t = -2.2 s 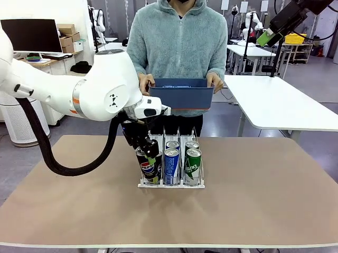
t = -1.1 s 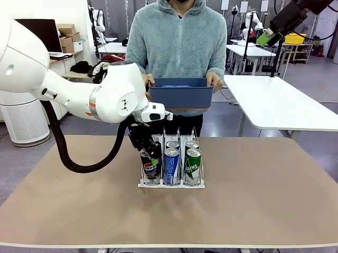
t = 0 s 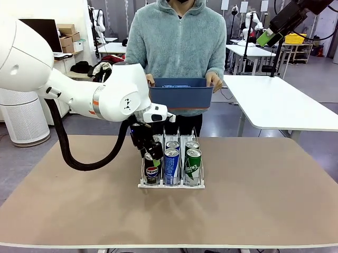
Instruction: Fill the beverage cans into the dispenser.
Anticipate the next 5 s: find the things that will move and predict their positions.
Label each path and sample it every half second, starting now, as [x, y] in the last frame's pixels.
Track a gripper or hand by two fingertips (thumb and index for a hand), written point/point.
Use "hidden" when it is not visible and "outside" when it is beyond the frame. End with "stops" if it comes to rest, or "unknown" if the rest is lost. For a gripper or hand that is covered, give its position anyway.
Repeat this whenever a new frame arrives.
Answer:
blue Pocari Sweat can: [176, 91] [176, 91] [176, 91] [176, 91] hidden hidden hidden [175, 69] [159, 68] [140, 67] [121, 66]
blue plastic bin: [181, 94] [181, 94] [181, 94] [182, 94] [181, 91] [180, 88] [181, 87] [181, 87] [180, 87] stops
hand on the left: [154, 83]/[150, 96] [153, 83]/[150, 95] [154, 84]/[149, 95] [154, 83]/[150, 95] [154, 81]/[150, 96] [168, 78]/[164, 81] [171, 77]/[166, 79] [172, 68]/[172, 73] [161, 66]/[161, 74] [146, 67]/[146, 77] [132, 67]/[131, 80]
hand on the right: [208, 85]/[214, 92] [208, 85]/[214, 92] [208, 86]/[214, 92] [208, 85]/[215, 93] [206, 81]/[214, 94] [205, 77]/[212, 92] stops
robot's left gripper: [156, 165]/[144, 155] [156, 158]/[142, 148] [156, 160]/[142, 150] [155, 141]/[143, 134] [114, 94]/[107, 88] [109, 48]/[102, 40] [111, 40]/[102, 35] stops

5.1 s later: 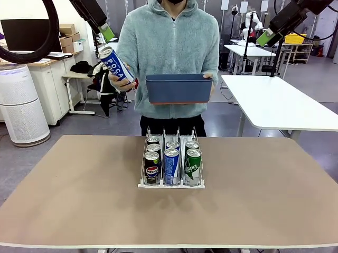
hand on the left: [129, 67]/[128, 81] [132, 67]/[126, 80] [135, 68]/[125, 80] [133, 68]/[122, 80] [132, 68]/[121, 80] [130, 68]/[119, 80] [129, 67]/[118, 79] [128, 66]/[116, 77] stops
robot's left gripper: [111, 39]/[102, 33] [108, 47]/[99, 38] [112, 56]/[102, 46] [115, 63]/[104, 53] [116, 61]/[105, 50] [117, 61]/[107, 50] [119, 65]/[109, 55] [116, 68]/[106, 57] [115, 67]/[109, 60] stops

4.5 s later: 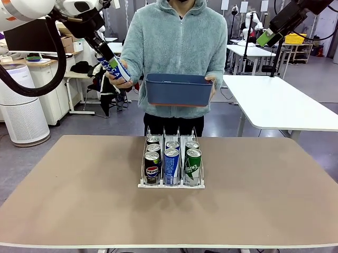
blue Pocari Sweat can: [114, 67] [114, 67] [114, 67] [114, 67] [114, 67] [114, 67] [117, 72] [123, 84] [124, 107] [123, 113] [126, 118]
hand on the left: [127, 66]/[115, 78] [127, 66]/[115, 78] [127, 66]/[115, 78] [128, 64]/[108, 78] [132, 65]/[113, 83] [139, 73]/[138, 95] [145, 72]/[146, 92] [149, 73]/[151, 92] stops
hand on the right: [205, 78]/[212, 92] [205, 79]/[213, 92] [205, 79]/[213, 92] [204, 79]/[212, 92] [203, 78]/[210, 92] [202, 76]/[210, 90] [207, 74]/[213, 88] [211, 73]/[215, 87] stops
robot's left gripper: [115, 66]/[109, 60] [115, 66]/[109, 60] [116, 66]/[109, 60] [116, 66]/[109, 60] [116, 67]/[109, 61] [116, 67]/[109, 61] [116, 67]/[109, 61] [126, 81]/[118, 75] [127, 104]/[120, 97] [125, 111]/[119, 103] [126, 116]/[119, 107]

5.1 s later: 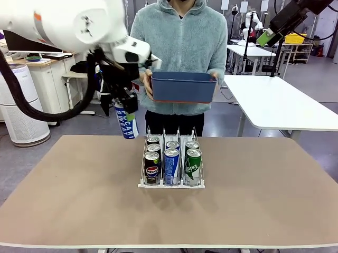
blue Pocari Sweat can: [126, 119] [145, 129] [163, 140] [162, 143] [175, 153] [176, 163] [175, 166] [172, 166] [170, 165] [171, 162] [172, 161]
robot's left gripper: [130, 119]/[122, 110] [151, 132]/[142, 120] [168, 143]/[159, 132] [165, 143]/[156, 132] [179, 155]/[170, 144] [181, 166]/[172, 155] [179, 168]/[171, 157] [177, 167]/[168, 157] [171, 167]/[162, 157] [176, 164]/[167, 155] [173, 161]/[164, 152]

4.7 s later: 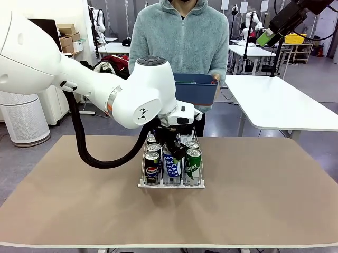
blue Pocari Sweat can: [172, 160] [172, 162] [172, 164] stops
robot's left gripper: [176, 161]/[167, 153] [172, 162]/[164, 153] [177, 167]/[169, 158] [178, 167]/[168, 157] [179, 156]/[165, 143] [180, 158]/[165, 145] [177, 151]/[162, 138] [152, 123]/[139, 110] [118, 78]/[113, 67] [106, 35]/[99, 26] [107, 34]/[100, 25]

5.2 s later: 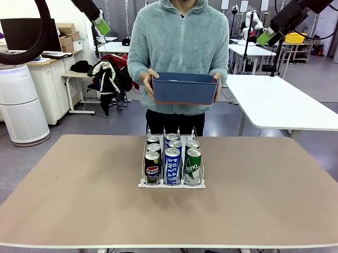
green Chilsung Cider can: [183, 87] [183, 86] [185, 84] [192, 58] [226, 44] [238, 52] [238, 57] [234, 59] [231, 60] stops
blue plastic bin: [185, 88] [185, 87] [185, 88] [182, 85] [171, 85] [155, 90] [154, 89] [157, 88] stops
hand on the left: [158, 76]/[153, 94] [159, 77]/[155, 94] [160, 77]/[155, 95] [156, 75]/[152, 93] [145, 74]/[139, 90] [130, 78]/[123, 94] [128, 77]/[120, 94] [132, 76]/[123, 91] [135, 75]/[126, 90] stops
hand on the right: [214, 78]/[218, 92] [186, 77]/[190, 82] [185, 77]/[190, 82] [195, 56]/[189, 62] [219, 48]/[222, 55] [227, 52]/[234, 64] [228, 55]/[234, 69] [225, 57]/[231, 71] stops
robot's right gripper: [268, 45]/[259, 44] [268, 45]/[259, 44] [268, 45]/[259, 44] [268, 45]/[259, 44] [268, 45]/[259, 44] [268, 45]/[259, 44] [268, 45]/[259, 44] [268, 45]/[259, 44] [268, 45]/[259, 44] [266, 42]/[256, 43] [256, 49]/[244, 51]

